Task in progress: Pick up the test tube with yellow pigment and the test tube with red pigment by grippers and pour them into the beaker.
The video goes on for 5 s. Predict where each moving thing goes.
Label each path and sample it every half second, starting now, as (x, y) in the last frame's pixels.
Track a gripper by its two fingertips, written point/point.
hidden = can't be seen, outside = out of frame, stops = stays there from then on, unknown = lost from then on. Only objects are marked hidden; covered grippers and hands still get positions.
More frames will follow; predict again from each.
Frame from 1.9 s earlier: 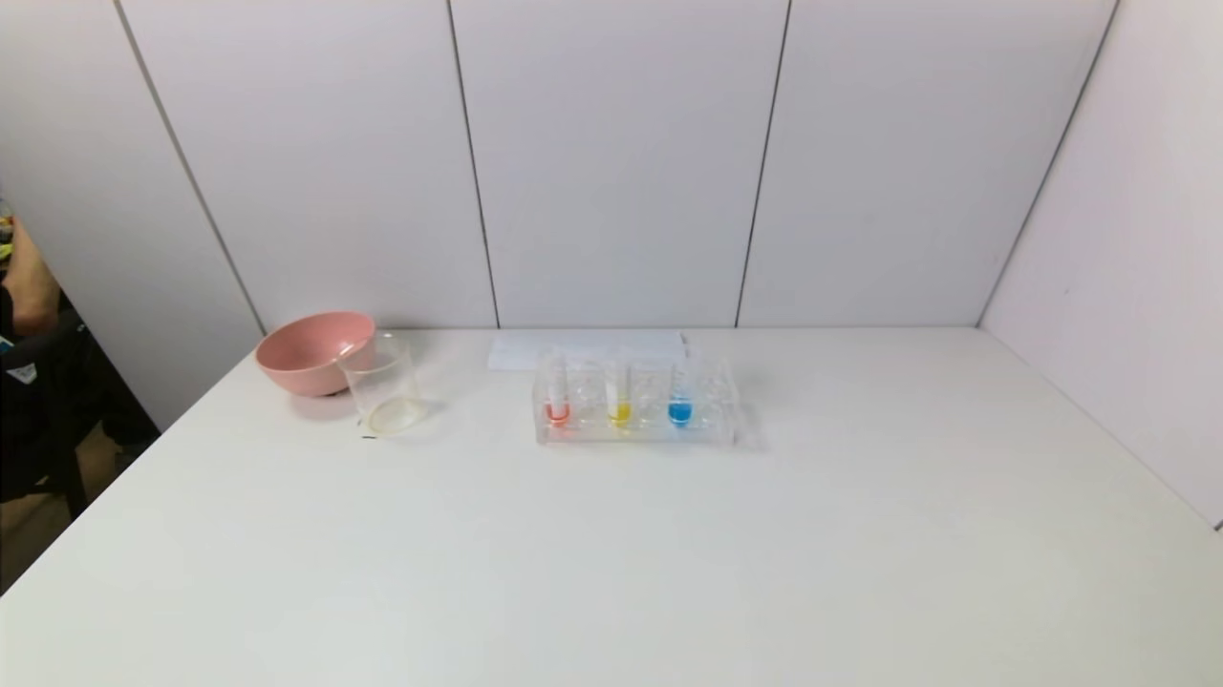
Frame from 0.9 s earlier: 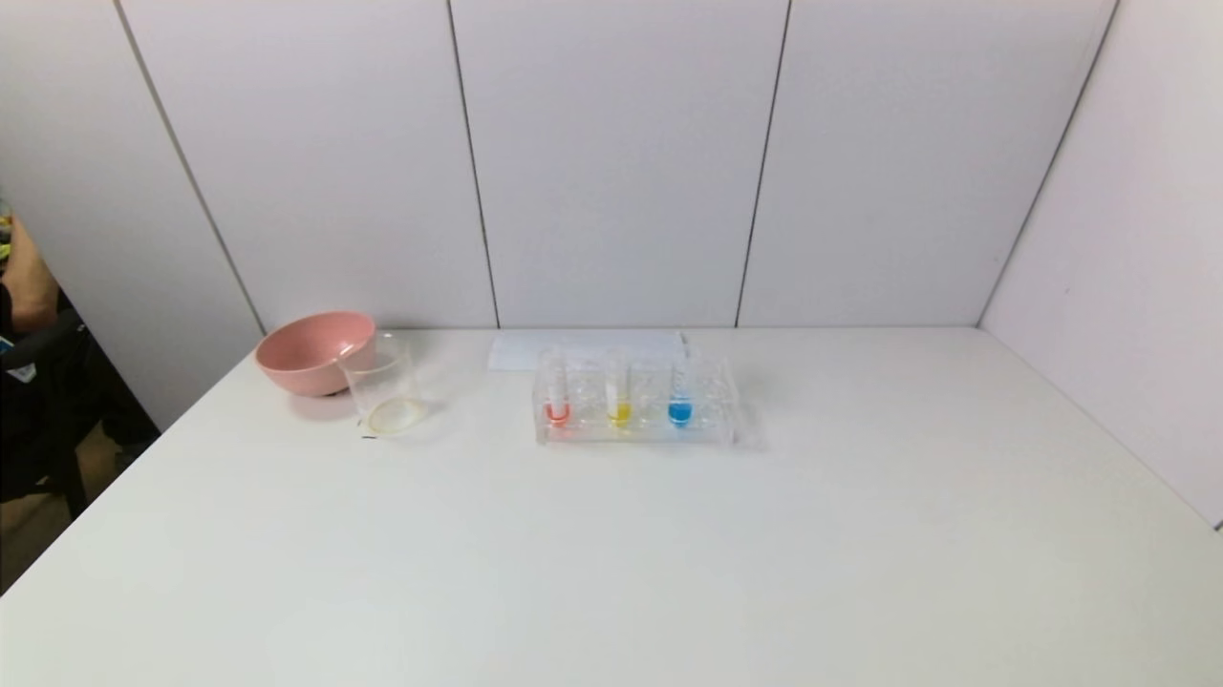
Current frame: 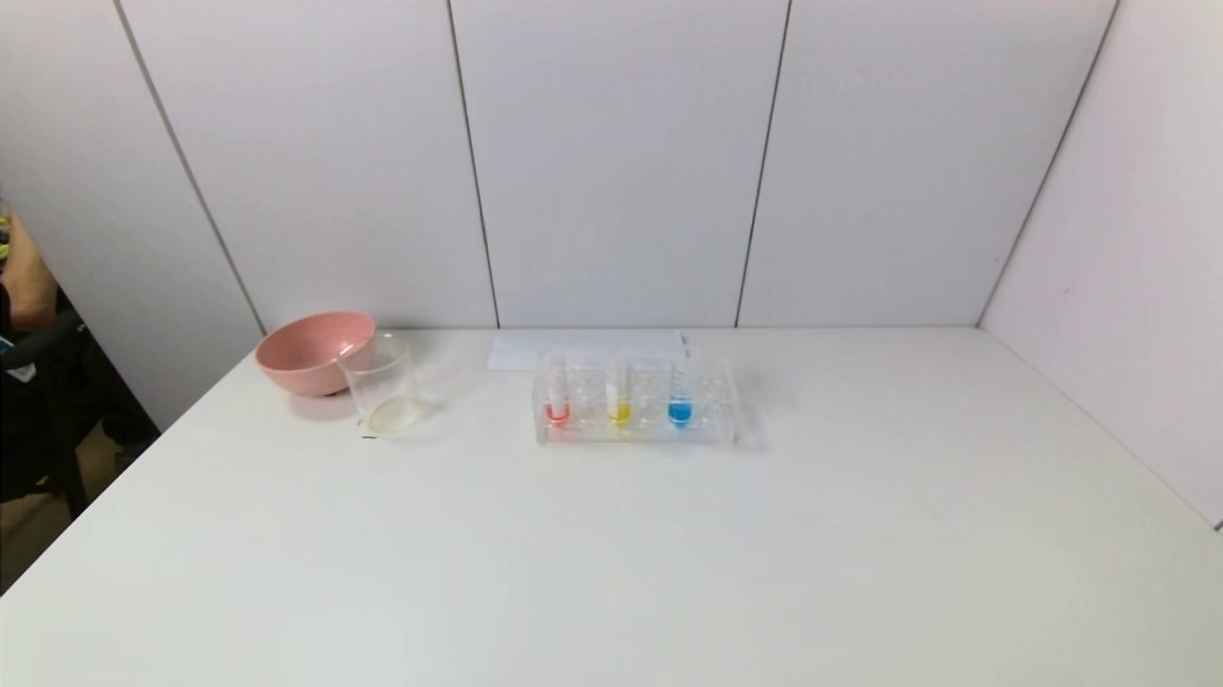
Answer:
robot's left gripper: outside outside outside outside/(74, 451) (117, 313)/(228, 340) (289, 310)/(379, 334) (395, 319)/(480, 339) (454, 338)/(534, 358) (489, 351)/(567, 371) (499, 363)/(577, 381) (501, 366)/(578, 382)

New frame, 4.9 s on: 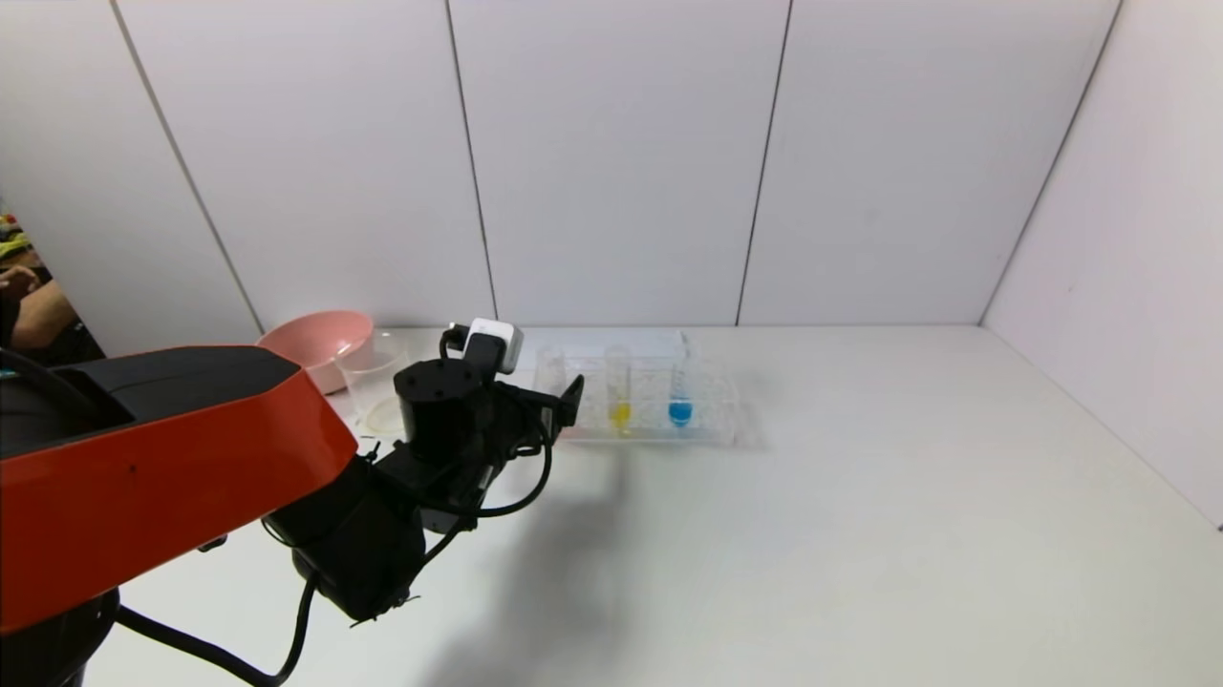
test tube with red pigment: (554, 387) (554, 387) (554, 387) (554, 387) (554, 387) (554, 387) (554, 387) (554, 387) (554, 385) (553, 379) (547, 361)
robot's left gripper: (500, 366)/(577, 382) (502, 365)/(579, 380) (510, 362)/(585, 377) (513, 361)/(588, 376) (516, 362)/(591, 378) (516, 362)/(590, 377) (518, 364)/(588, 378) (544, 369)/(564, 373) (545, 368)/(562, 372) (544, 360)/(562, 364) (539, 341)/(558, 345)

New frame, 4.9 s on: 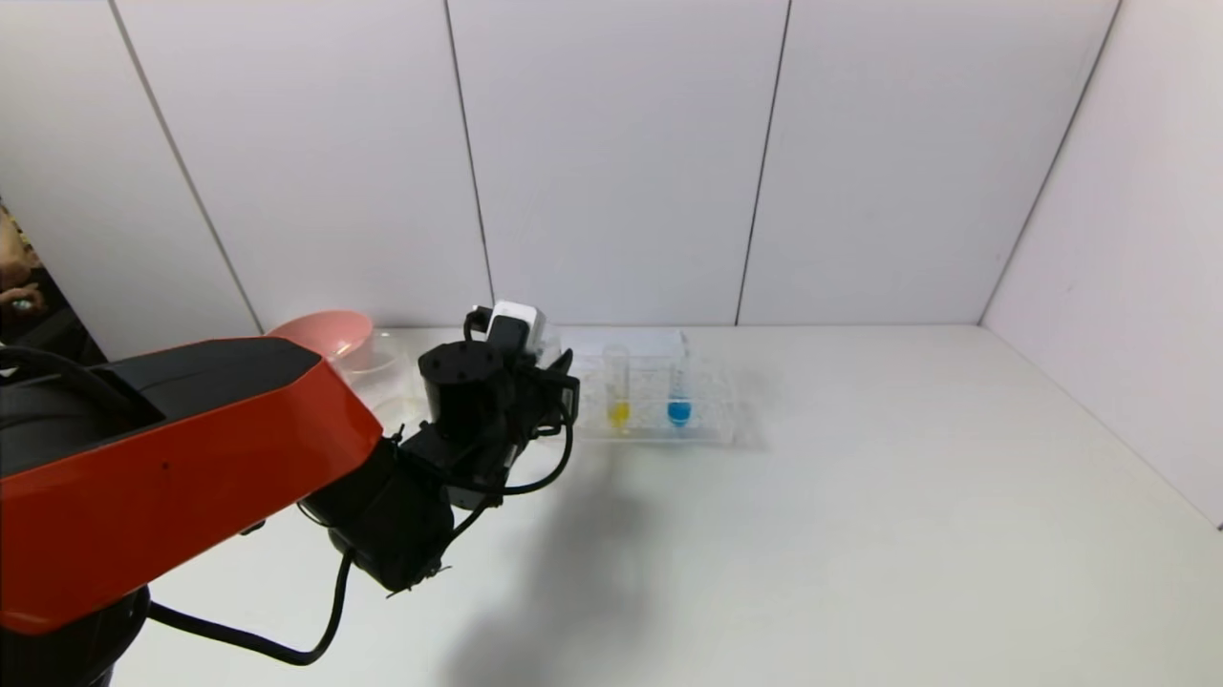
test tube with red pigment: (550, 368) (536, 339) (524, 305) (461, 282) (398, 259) (310, 242) (222, 255) (196, 291) (193, 292) (213, 304) (228, 316)
robot's left gripper: (541, 349)/(559, 352) (532, 316)/(552, 320) (519, 279)/(540, 282) (479, 247)/(501, 251) (395, 234)/(418, 237) (302, 223)/(325, 225) (214, 239)/(238, 240) (194, 277)/(216, 277) (193, 279)/(215, 279) (212, 290)/(232, 292) (233, 305)/(252, 311)

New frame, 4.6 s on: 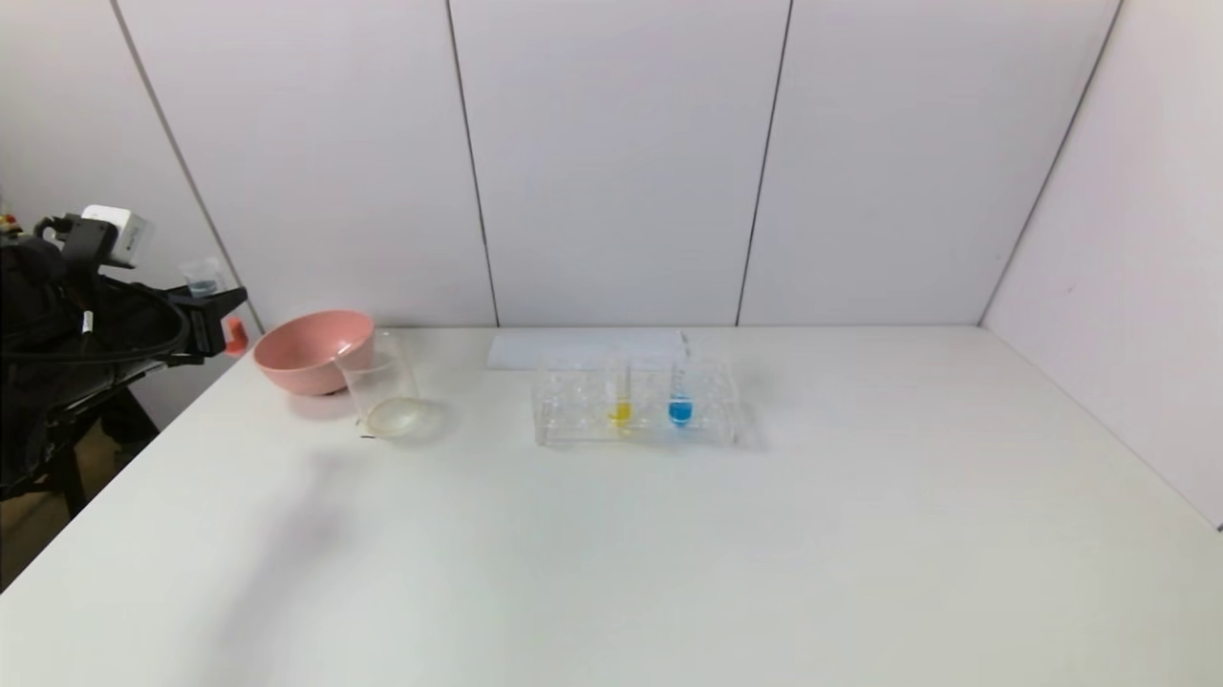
test tube with red pigment: (218, 307) (231, 318) (244, 329) (252, 332) (251, 339) (256, 345) (270, 348) (277, 348) stops
robot's left gripper: (216, 291)/(236, 294) (237, 312)/(256, 318) (250, 315)/(268, 323) (261, 317)/(278, 326) (261, 325)/(277, 335) (266, 329)/(280, 341) (283, 332)/(294, 346) (289, 336)/(298, 352) (290, 333)/(295, 350) stops

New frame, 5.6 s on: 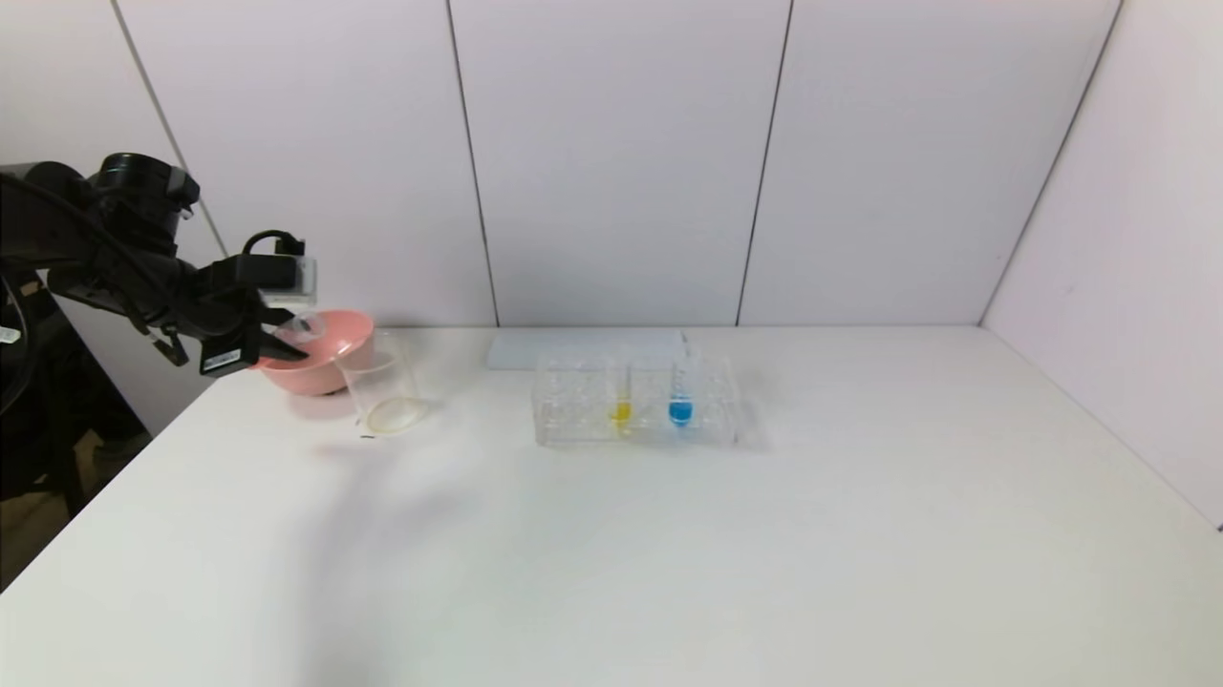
test tube with red pigment: (283, 340) (290, 333) (295, 332) (300, 332) (311, 331) (316, 328) (320, 322) (323, 315) (326, 313) (316, 305) (300, 293)
robot's left gripper: (302, 333)/(302, 351) (313, 325)/(312, 344) (313, 326)/(311, 345) (310, 326)/(306, 345) (316, 327)/(311, 345) (321, 324)/(314, 342) (316, 320)/(307, 337) (321, 311)/(309, 327) (325, 309)/(313, 325) (320, 308)/(308, 325) (303, 288)/(295, 308)

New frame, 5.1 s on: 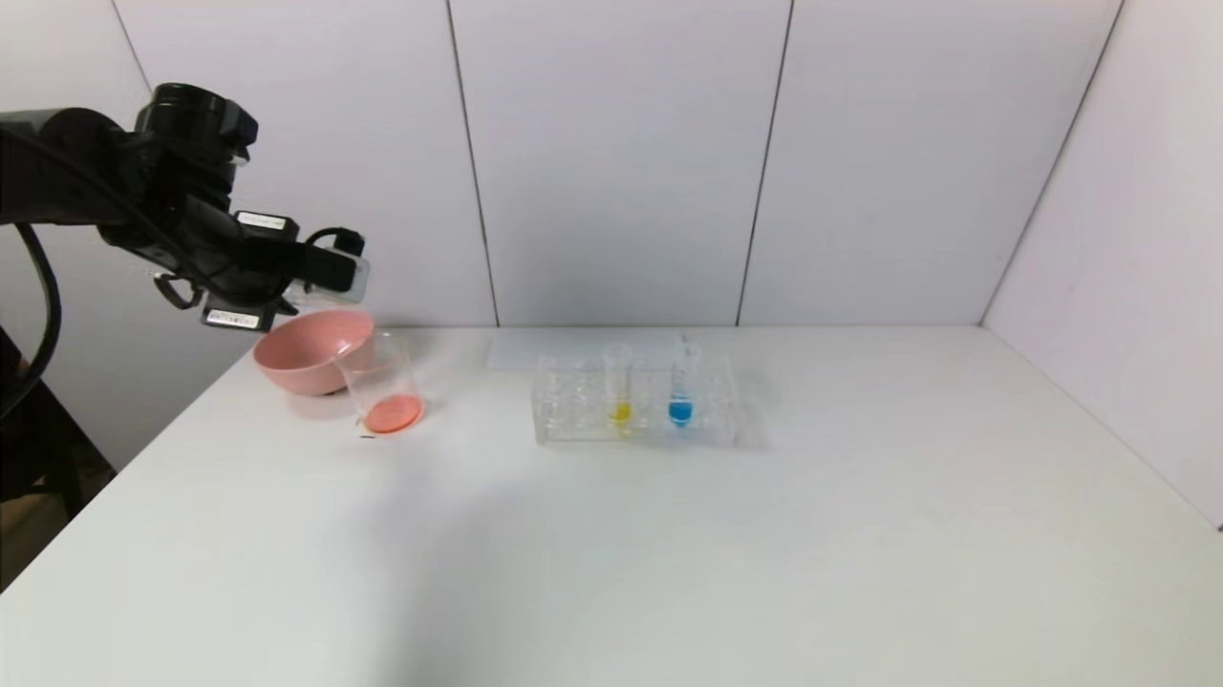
test tube with red pigment: (296, 290) (287, 289) (277, 288) (286, 270) (304, 259) (318, 276) (300, 288) (294, 302) (300, 322) (323, 345) (329, 353)
robot's left gripper: (299, 286)/(293, 306) (278, 281)/(280, 301) (291, 273)/(300, 289) (295, 251)/(311, 260) (298, 247)/(317, 249) (314, 265)/(332, 265) (297, 279)/(315, 278) (289, 296)/(306, 296) (280, 306)/(299, 305) (258, 307)/(317, 304) (248, 299)/(321, 296)

